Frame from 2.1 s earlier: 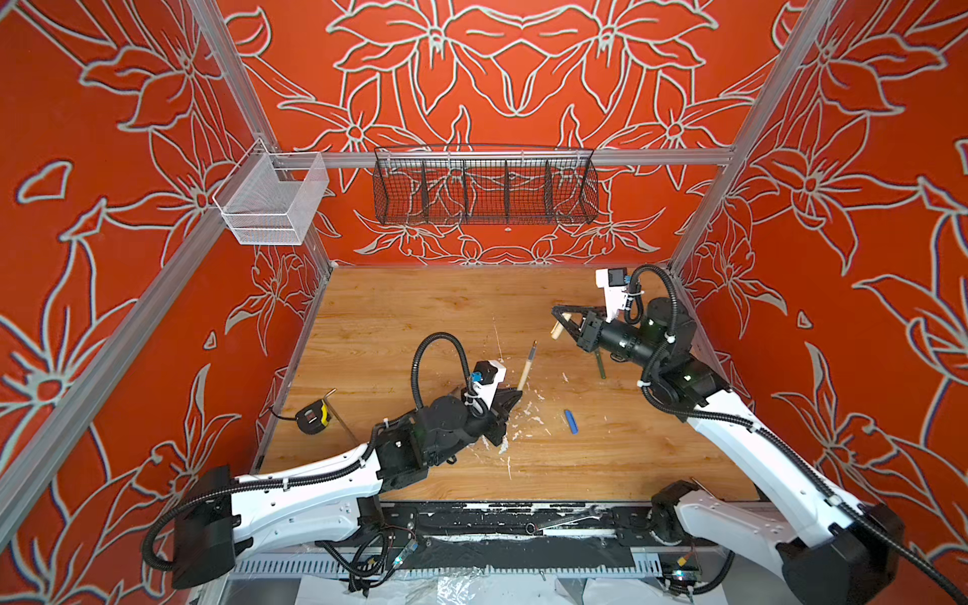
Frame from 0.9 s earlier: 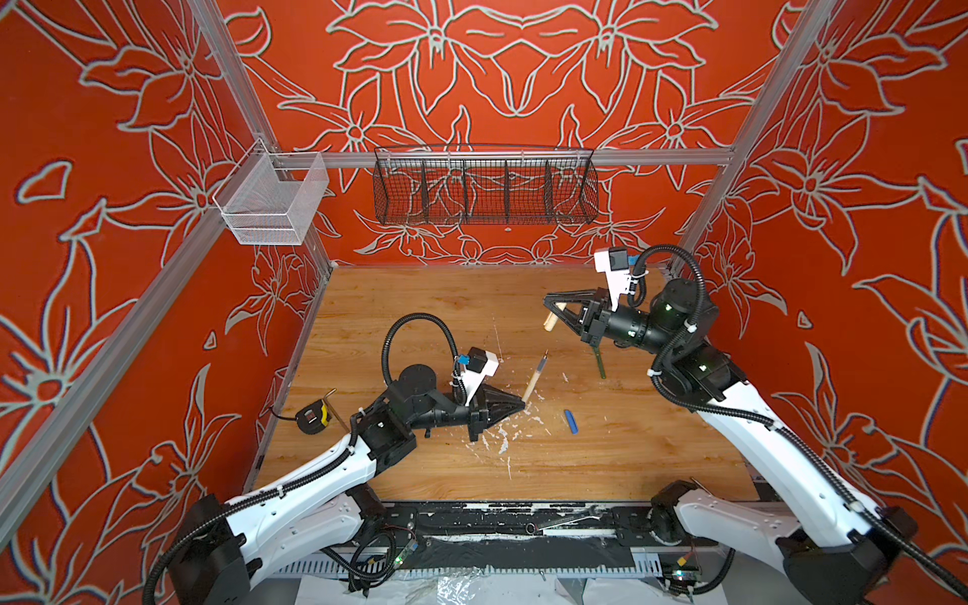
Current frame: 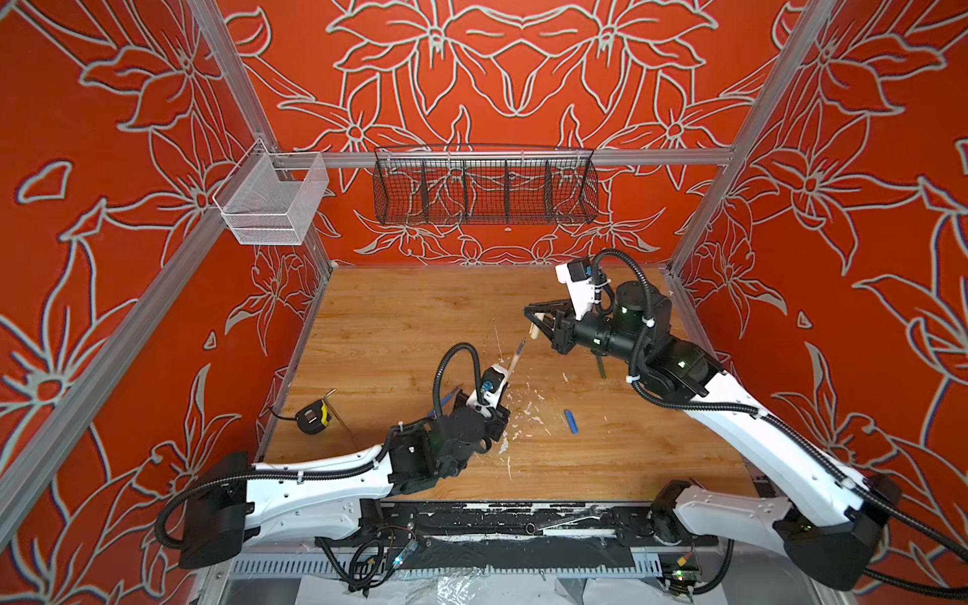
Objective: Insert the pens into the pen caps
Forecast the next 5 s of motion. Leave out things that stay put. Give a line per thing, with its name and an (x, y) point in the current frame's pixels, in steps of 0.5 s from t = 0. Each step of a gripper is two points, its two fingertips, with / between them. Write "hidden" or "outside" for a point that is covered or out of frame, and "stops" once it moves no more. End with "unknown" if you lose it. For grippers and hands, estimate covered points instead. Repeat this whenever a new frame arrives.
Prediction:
beige pen cap: (537, 327) (538, 325) (533, 323) (520, 318) (512, 314) (512, 320) stops
robot's right gripper: (524, 309)/(527, 307) (527, 307)/(530, 305) (527, 301)/(530, 300) (510, 301)/(513, 300) (504, 293)/(506, 291) (500, 305)/(502, 303) (506, 304)/(508, 302) (505, 304)/(507, 302) stops

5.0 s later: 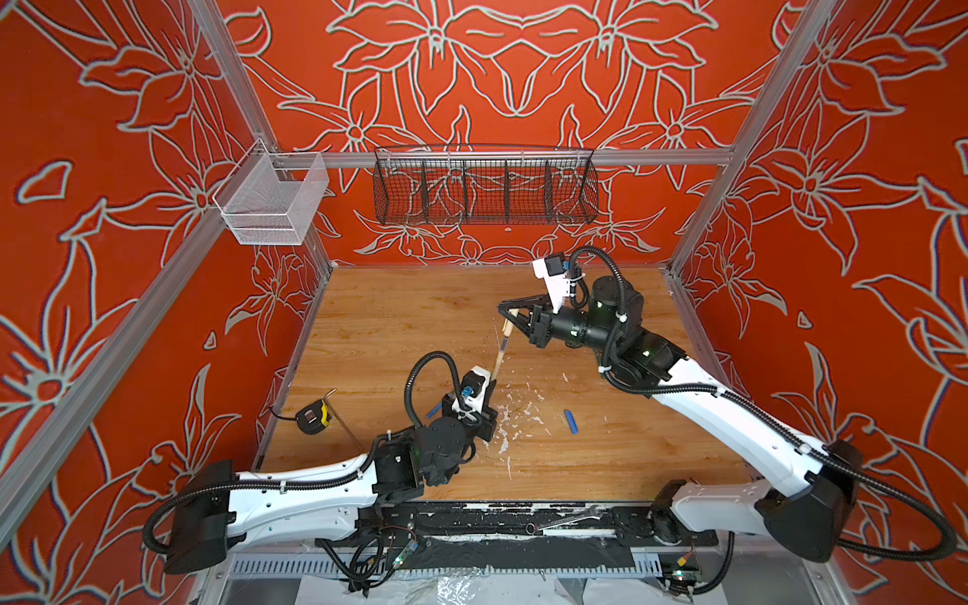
robot's left gripper: (494, 379)/(494, 379) (493, 379)/(493, 379) (491, 380)/(491, 381) (488, 382)/(488, 382) (488, 374)/(489, 374) (494, 375)/(494, 375) (495, 378)/(495, 378) (496, 379)/(497, 379) (497, 376)/(497, 376) (479, 359)/(504, 374) (501, 372)/(517, 386)
robot's right gripper: (498, 307)/(500, 305) (497, 308)/(499, 306) (493, 311)/(495, 310) (493, 314)/(495, 312) (493, 321)/(498, 317) (508, 325)/(515, 319) (498, 337)/(503, 332) (494, 341)/(498, 337) (492, 345)/(493, 344) (497, 337)/(499, 336) (500, 346)/(502, 345)

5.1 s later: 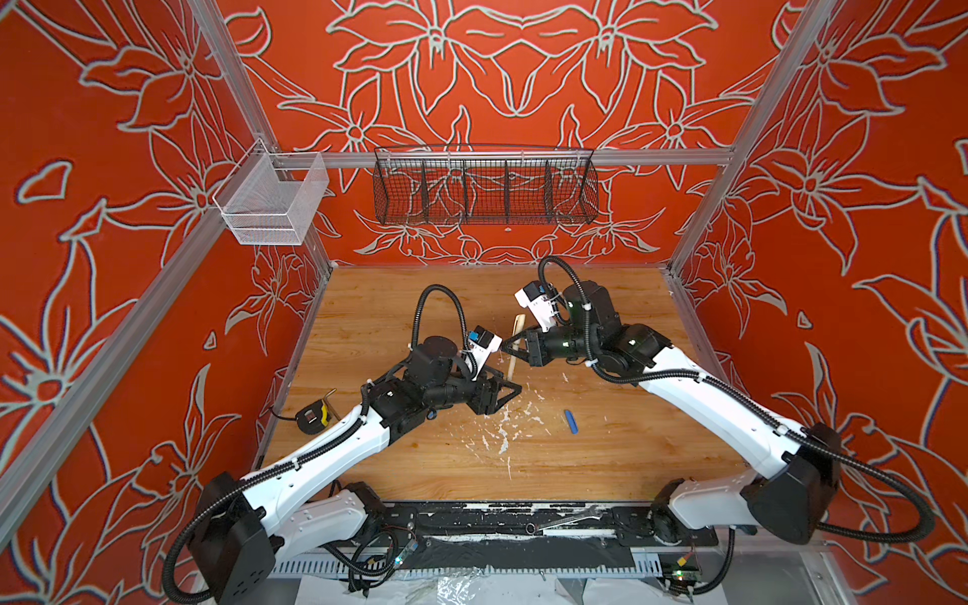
robot's left gripper: (505, 375)/(520, 389) (505, 372)/(519, 384) (511, 374)/(519, 382) (513, 377)/(517, 382) (511, 375)/(516, 380) (513, 376)/(514, 377) (513, 377)/(514, 377) (515, 385)/(516, 385) (516, 387)/(517, 388) (519, 383)/(520, 384) (525, 371)/(525, 371)
robot's right gripper: (500, 346)/(502, 345) (500, 350)/(502, 349) (498, 350)/(500, 349) (498, 347)/(500, 346) (498, 347)/(500, 346) (498, 348)/(500, 347) (522, 334)/(535, 329) (519, 327)/(531, 323) (513, 327)/(518, 325) (517, 327)/(519, 326) (524, 319)/(526, 319)

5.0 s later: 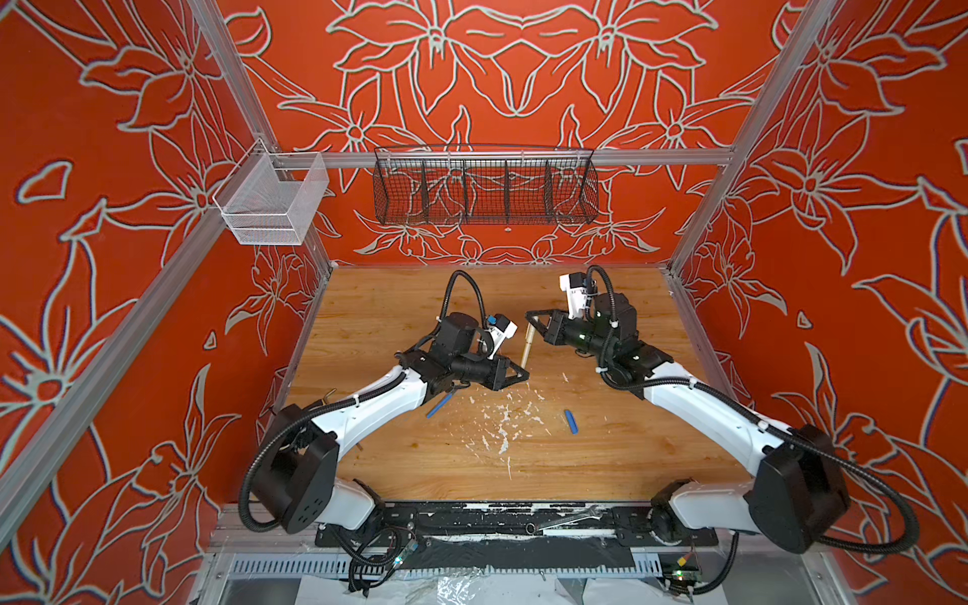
beige pen: (526, 351) (535, 345) (537, 337) (526, 328) (523, 347) (522, 352) (523, 354) (527, 340) (534, 335) (543, 363) (557, 371)
beige pen cap: (531, 331) (540, 327) (541, 320) (529, 309) (528, 328) (528, 333) (528, 337) (532, 324) (540, 317) (546, 342) (556, 351)
robot's left gripper: (525, 371)/(525, 371) (532, 362)/(533, 362) (534, 358)/(535, 359) (526, 350)/(526, 350) (521, 367)/(522, 368) (521, 373)/(522, 373) (522, 375)/(523, 376) (524, 358)/(524, 359) (531, 347)/(531, 347) (502, 347)/(518, 355) (451, 380)/(483, 389)
robot's right gripper: (524, 319)/(526, 319) (535, 314)/(538, 315) (540, 314)/(543, 315) (537, 336)/(549, 337) (536, 335)/(547, 331) (530, 324)/(539, 319) (520, 327)/(523, 325) (521, 313)/(523, 312) (531, 299)/(533, 299) (537, 324)/(540, 325) (548, 348)/(551, 348)

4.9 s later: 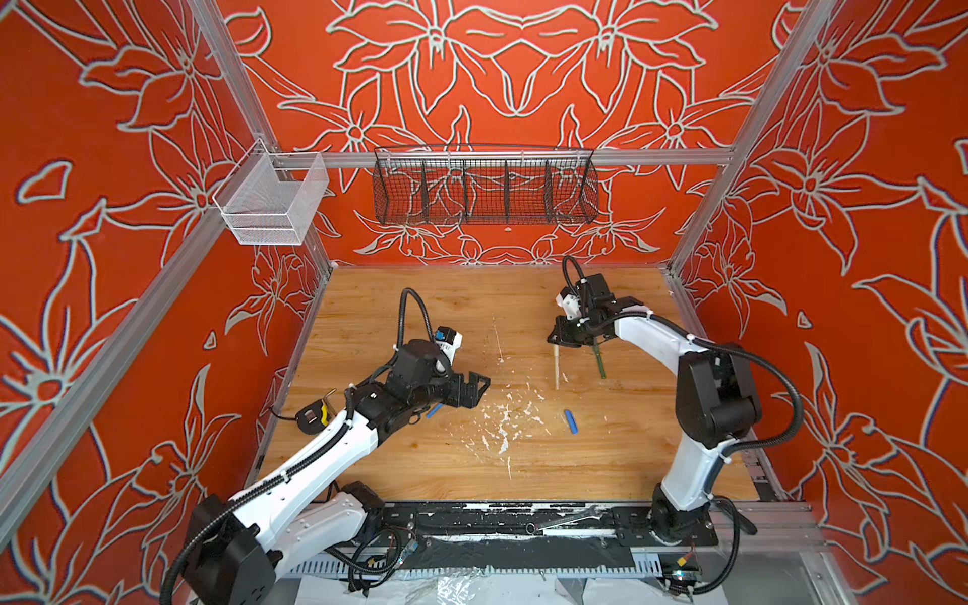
robot's left gripper: (458, 371)/(490, 381) (441, 384)/(474, 390) (440, 384)/(474, 391) (448, 383)/(480, 391) (439, 385)/(473, 391) (430, 388)/(465, 390) (422, 392)/(458, 394) (422, 393)/(457, 395) (423, 394)/(458, 396) (424, 397)/(459, 399) (429, 404)/(463, 404)
robot's right gripper: (547, 339)/(550, 339) (549, 350)/(552, 350) (549, 346)/(560, 347) (547, 342)/(562, 343) (567, 342)/(585, 343) (571, 416)/(586, 414) (556, 412)/(567, 408) (561, 422)/(569, 418) (563, 427)/(571, 424) (567, 425)/(571, 424) (554, 402)/(557, 401)

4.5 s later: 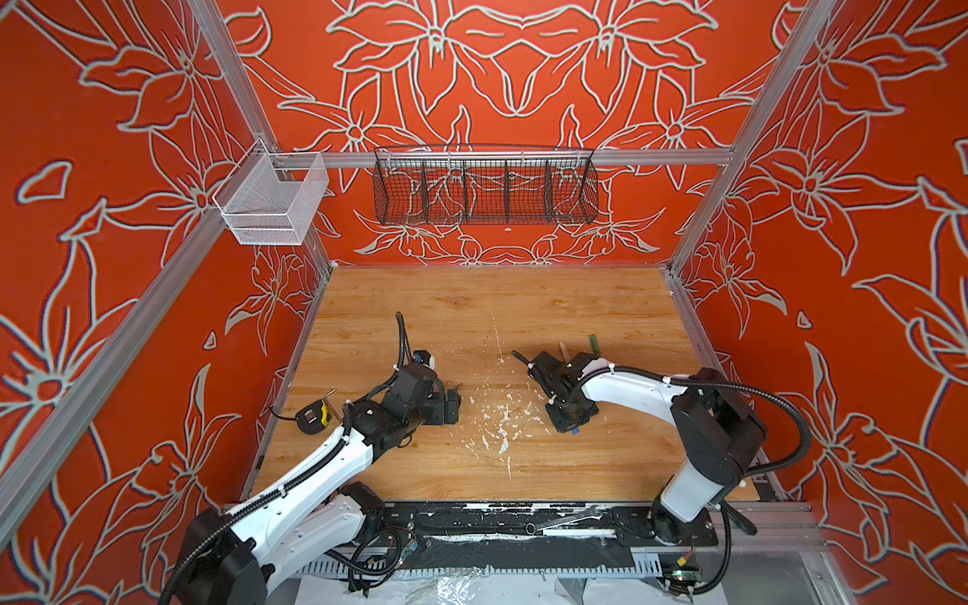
blue pen: (443, 401) hidden hidden hidden hidden hidden hidden hidden hidden hidden (513, 381)
blue pen cap: (572, 422) hidden hidden hidden hidden hidden hidden hidden hidden hidden (542, 333)
robot's left gripper: (424, 397)/(459, 399) (430, 405)/(464, 405) (426, 407)/(461, 407) (433, 407)/(468, 408) (445, 419)/(473, 420) (448, 419)/(461, 419) (456, 421)/(459, 421) (465, 419)/(466, 420) (478, 394)/(478, 394) (495, 391)/(496, 392) (509, 406)/(509, 406)
robot's right gripper: (567, 425)/(571, 423) (553, 402)/(557, 401) (548, 407)/(552, 406) (548, 406)/(551, 405) (546, 404)/(550, 403) (548, 406)/(551, 405) (547, 404)/(550, 403) (544, 399)/(548, 398) (536, 374)/(539, 373) (537, 352)/(539, 351) (541, 332)/(544, 331)

